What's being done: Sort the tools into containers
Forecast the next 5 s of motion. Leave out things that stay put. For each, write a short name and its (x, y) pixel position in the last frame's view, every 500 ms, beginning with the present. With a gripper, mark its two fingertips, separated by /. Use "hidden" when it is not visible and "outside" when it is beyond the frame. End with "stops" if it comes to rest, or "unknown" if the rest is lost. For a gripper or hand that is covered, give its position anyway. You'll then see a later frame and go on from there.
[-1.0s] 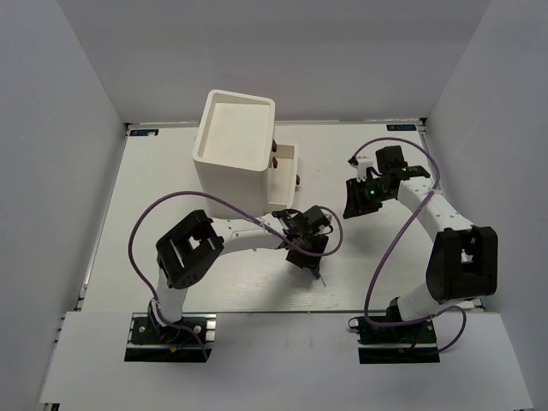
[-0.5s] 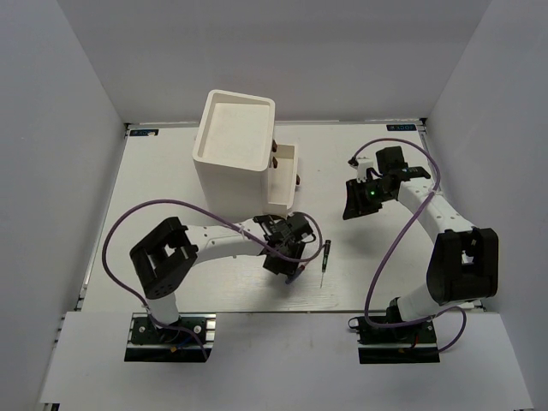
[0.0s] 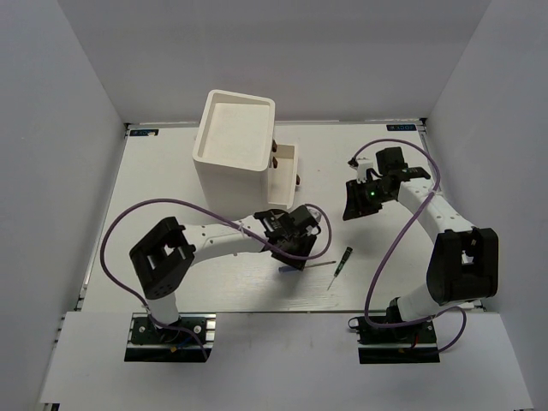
blue-handled screwdriver: (307, 266) (304, 262) (296, 250) hidden hidden (280, 182) stops
black and green screwdriver: (340, 267) (344, 269) (340, 267) (334, 264) (327, 262) (319, 260) (311, 260) (307, 261) (300, 264) (299, 253) (298, 208)
robot's left gripper: (289, 262)/(302, 268) (283, 257)/(294, 266) (289, 248)/(292, 251) (293, 167)/(297, 168) (276, 178)/(284, 181) (296, 170)/(296, 170) (196, 164)/(220, 162) (190, 218)/(211, 213) (193, 223)/(214, 218) (197, 228)/(218, 222) (207, 226)/(229, 219)
robot's right gripper: (344, 218)/(351, 216) (344, 219)/(351, 217) (350, 218)/(352, 218) (359, 215)/(359, 215) (356, 216)/(362, 215) (344, 239)/(343, 224) (335, 258)/(324, 243) (316, 259)/(301, 245) (309, 257)/(298, 248) (311, 256)/(308, 254) (307, 210)/(308, 207)

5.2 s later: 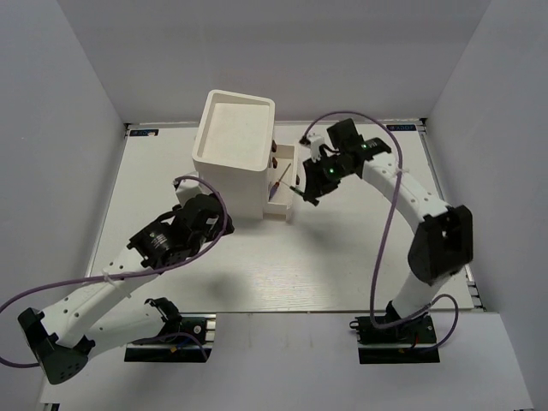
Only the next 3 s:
black and green screwdriver: (298, 191) (288, 187) (278, 183) (285, 192) (285, 192) hidden hidden
white drawer with brown knob: (281, 182) (281, 182) (281, 182) (281, 182) (281, 182) (265, 181) (258, 180)
robot's left gripper: (207, 224)/(229, 218) (186, 227)/(209, 218) (185, 216)/(208, 207) (191, 113)/(193, 112) (170, 139)/(180, 132) (198, 173)/(206, 167) (192, 182)/(204, 174)
robot's right gripper: (305, 198)/(307, 197) (293, 179)/(296, 179) (279, 174)/(291, 177) (312, 163)/(312, 163) (314, 178)/(314, 178) (281, 176)/(281, 176) (273, 174)/(273, 174)

